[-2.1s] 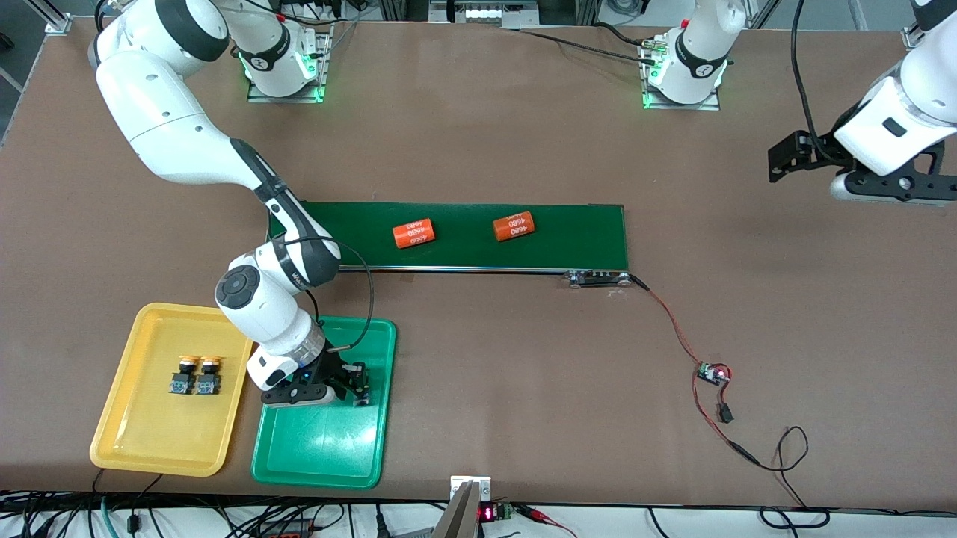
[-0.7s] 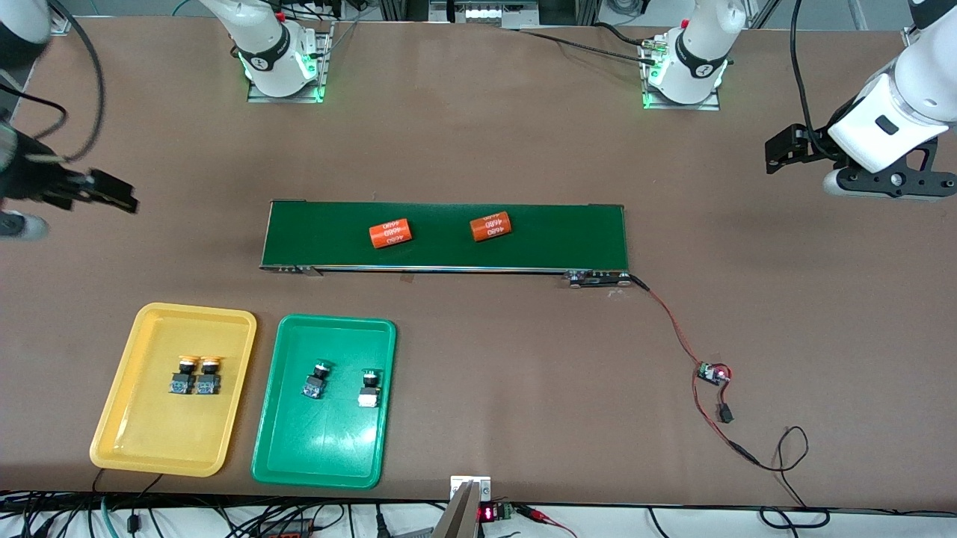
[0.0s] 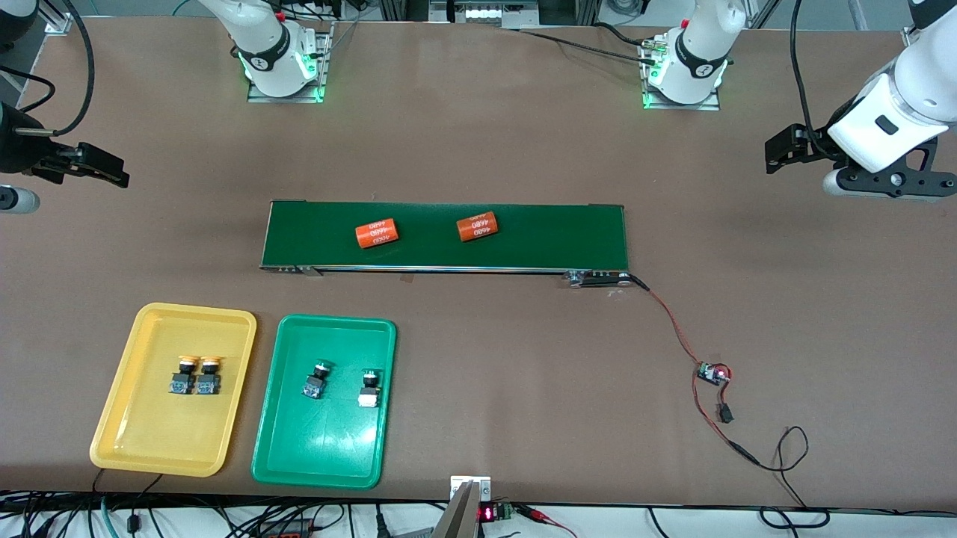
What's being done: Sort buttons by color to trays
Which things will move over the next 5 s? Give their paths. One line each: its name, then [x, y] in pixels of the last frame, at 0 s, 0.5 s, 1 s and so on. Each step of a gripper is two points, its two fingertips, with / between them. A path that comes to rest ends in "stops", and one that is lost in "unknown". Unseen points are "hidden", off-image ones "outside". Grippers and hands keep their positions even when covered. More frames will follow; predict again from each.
orange cylinder: [377, 233] [368, 233] [359, 233] [350, 233] [342, 233] [333, 233] [323, 233] [315, 233] [306, 233] [297, 233] [288, 233]
orange cylinder: [477, 226] [468, 226] [460, 226] [452, 227] [442, 227] [434, 229] [425, 229] [416, 229] [407, 229] [397, 229] [388, 229]
robot's right gripper: [65, 178]/[125, 182] [71, 179]/[130, 181] [71, 179]/[130, 182] [75, 186]/[133, 188] [89, 197]/[144, 197] stops

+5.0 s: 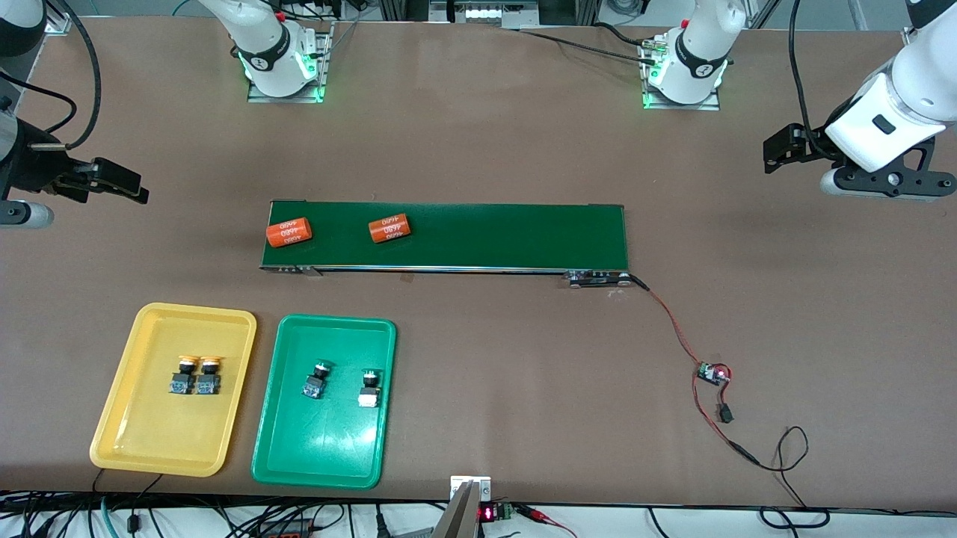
orange cylinder: [289, 233] [281, 232] [271, 232] [261, 232] [245, 248] [229, 265] [221, 273] stops
orange cylinder: [389, 229] [381, 229] [373, 229] [364, 229] [355, 229] [345, 229] [337, 228] [328, 228] [319, 227] [310, 227] [301, 227]

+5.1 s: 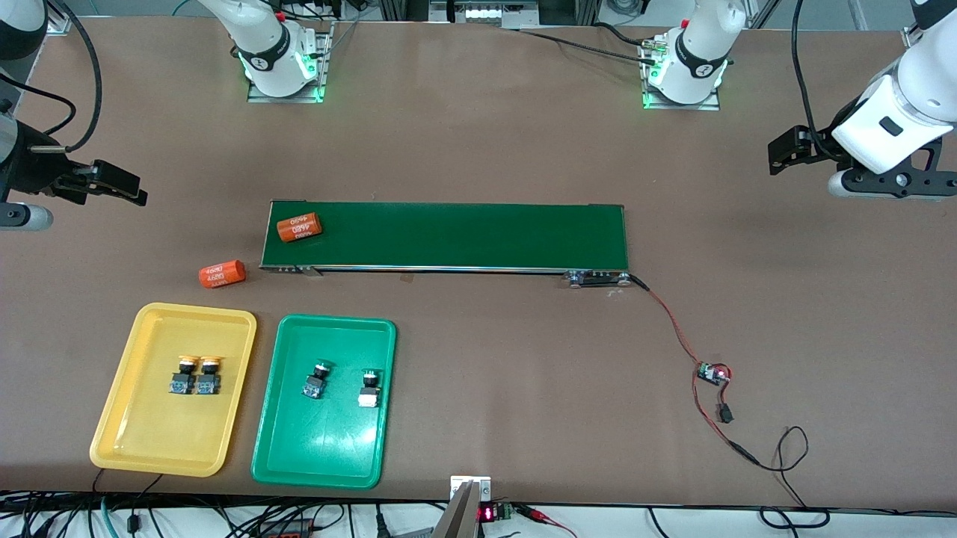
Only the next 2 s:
orange cylinder: [299, 227] [290, 227] [282, 226] [273, 226] [268, 226]
robot's left gripper: [773, 169]/[834, 172] [773, 169]/[834, 172] [770, 169]/[831, 172] [748, 165]/[810, 167] [747, 164]/[808, 166]

